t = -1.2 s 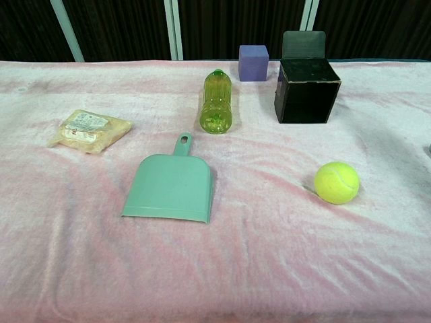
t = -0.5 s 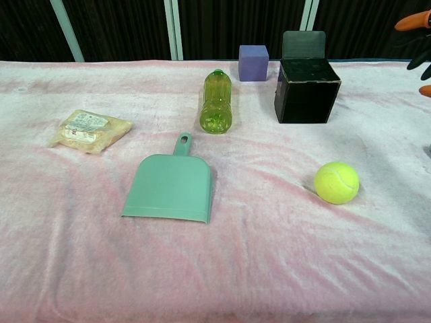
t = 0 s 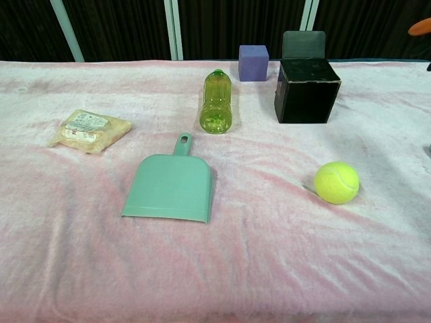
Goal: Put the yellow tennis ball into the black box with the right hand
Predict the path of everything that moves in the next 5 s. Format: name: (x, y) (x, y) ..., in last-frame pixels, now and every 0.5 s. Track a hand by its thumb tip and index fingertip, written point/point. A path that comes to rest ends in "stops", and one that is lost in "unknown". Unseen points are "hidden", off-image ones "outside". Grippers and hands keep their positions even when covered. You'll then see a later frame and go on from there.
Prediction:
yellow tennis ball: (336, 182) (336, 182) (336, 182) (336, 182) (334, 170) (333, 150) (327, 131) (317, 117) (308, 107) (307, 100) (307, 98)
right robot hand: (430, 94)/(409, 32) (430, 124)/(428, 90) outside (368, 195)/(360, 232) (346, 183)/(337, 217) (332, 164)/(324, 196) (326, 143)/(321, 173) (315, 128)/(311, 156) (301, 117)/(297, 144) (300, 108)/(295, 136) (299, 108)/(294, 134)

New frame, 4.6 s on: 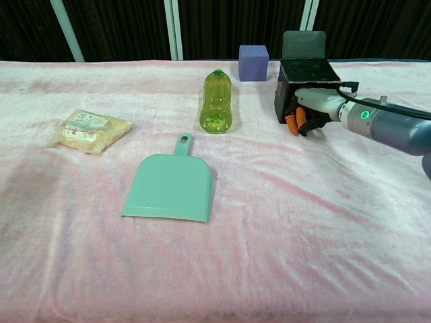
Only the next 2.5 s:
right robot hand: (300, 108)/(295, 135) (299, 108)/(294, 134) (302, 108)/(297, 135) (308, 112)/(304, 139) (347, 114)/(330, 119) (383, 113)/(353, 96)

